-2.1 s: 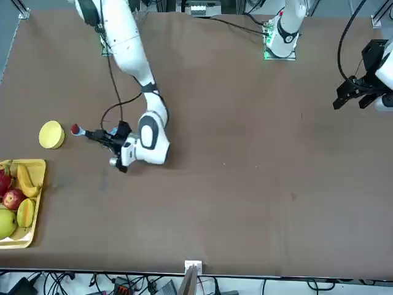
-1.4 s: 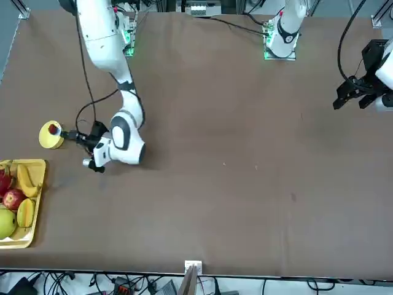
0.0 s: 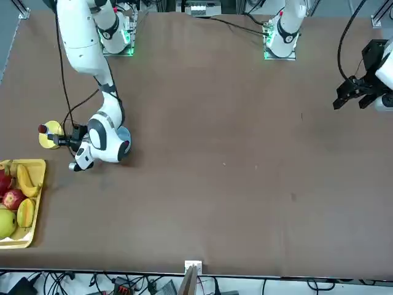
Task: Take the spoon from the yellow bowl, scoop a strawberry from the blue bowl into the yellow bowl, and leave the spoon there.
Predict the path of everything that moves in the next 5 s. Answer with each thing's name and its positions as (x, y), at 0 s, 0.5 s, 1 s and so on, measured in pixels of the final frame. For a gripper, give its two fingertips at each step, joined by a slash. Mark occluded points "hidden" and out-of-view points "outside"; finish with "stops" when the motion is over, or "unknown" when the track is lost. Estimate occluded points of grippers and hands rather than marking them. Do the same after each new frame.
light blue spoon: (48, 134) (51, 134) (56, 132) (56, 132) (54, 135) (54, 134) (54, 134) (52, 130) (48, 133) (48, 139) (50, 142)
red strawberry: (42, 129) (46, 129) (51, 127) stops
left gripper: (48, 139)/(49, 135) (51, 140)/(52, 136) (55, 139)/(56, 135) (56, 140)/(58, 136) (53, 143)/(56, 141) (53, 144)/(56, 141) (53, 144)/(56, 142) (50, 139)/(54, 138) (47, 141)/(50, 140) (47, 146)/(50, 144) (49, 148)/(51, 145)

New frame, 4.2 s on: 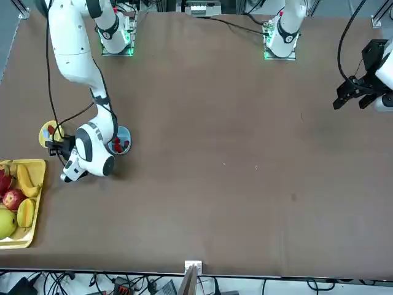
light blue spoon: (47, 136) (49, 141) (52, 142) (51, 143) (54, 143) (55, 142) (54, 141) (55, 140) (55, 140) (55, 140) hidden
left gripper: (45, 144)/(49, 143) (48, 148)/(50, 145) (50, 147)/(52, 144) (48, 147)/(50, 144) (52, 146)/(53, 142) (51, 144)/(52, 141) (49, 143)/(51, 139) (50, 145)/(52, 141) (46, 147)/(49, 141) (43, 150)/(47, 141) (34, 147)/(42, 141)

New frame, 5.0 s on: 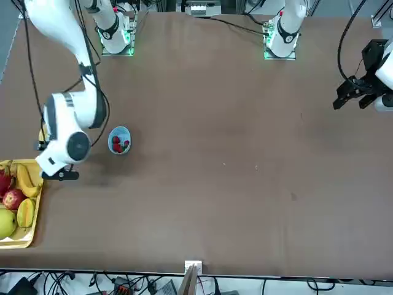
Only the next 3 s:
left gripper: (34, 147)/(42, 141) (49, 146)/(66, 141) (34, 134)/(57, 135) (22, 121)/(50, 126) (23, 106)/(50, 107) (24, 93)/(51, 93) (24, 87)/(50, 87)

